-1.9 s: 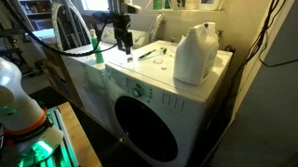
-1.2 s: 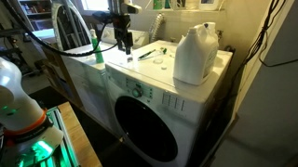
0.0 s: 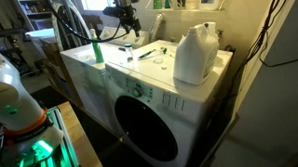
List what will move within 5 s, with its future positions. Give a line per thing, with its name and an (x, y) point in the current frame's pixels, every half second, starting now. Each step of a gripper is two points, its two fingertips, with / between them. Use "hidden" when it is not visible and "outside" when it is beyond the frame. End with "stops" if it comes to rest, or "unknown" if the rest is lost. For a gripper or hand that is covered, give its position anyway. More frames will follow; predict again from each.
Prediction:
clear plastic cup: (158, 58) (158, 58) (158, 58) (158, 58) (158, 58) (158, 58) (158, 58) (152, 59) (150, 57) (148, 59) (148, 62)
gripper: (138, 37)/(129, 34) (158, 35)/(147, 34) (165, 44)/(154, 41) (164, 48)/(154, 45) (166, 48)/(160, 46) (163, 51)/(163, 51) (162, 55)/(162, 55) (154, 56)/(154, 56) (153, 52)/(153, 52) (149, 51)/(148, 51) (146, 55)/(146, 55)

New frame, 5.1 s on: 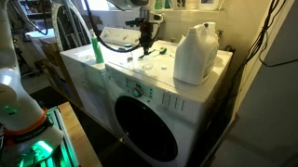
gripper: (146, 55)/(146, 55) (149, 55)/(149, 55) (152, 55)/(152, 55) (152, 55)/(152, 55) (154, 55)/(154, 55) (155, 60)/(155, 60) (155, 56)/(155, 55) (151, 47)/(146, 46) (145, 43)/(132, 43) (144, 45)/(130, 45) (145, 54)/(131, 54)

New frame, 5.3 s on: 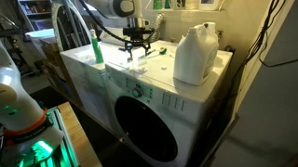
clear plastic cup: (142, 61) (142, 61) (142, 61) (142, 60) (143, 59) (144, 58) (148, 57) (153, 55) (156, 55) (158, 57) (158, 58)
gripper: (146, 56)/(132, 57) (147, 55)/(134, 57) (149, 52)/(137, 57) (148, 48)/(138, 55) (147, 49)/(141, 54) (146, 50)/(146, 50) (150, 50)/(149, 50) (155, 47)/(154, 47) (156, 50)/(155, 50) (161, 51)/(160, 51) (163, 53)/(162, 53)

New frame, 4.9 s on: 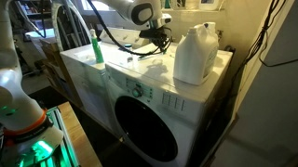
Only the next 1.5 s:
gripper: (163, 52)/(162, 52) (164, 53)/(160, 53) (164, 39)/(154, 39) (154, 24)/(142, 26)

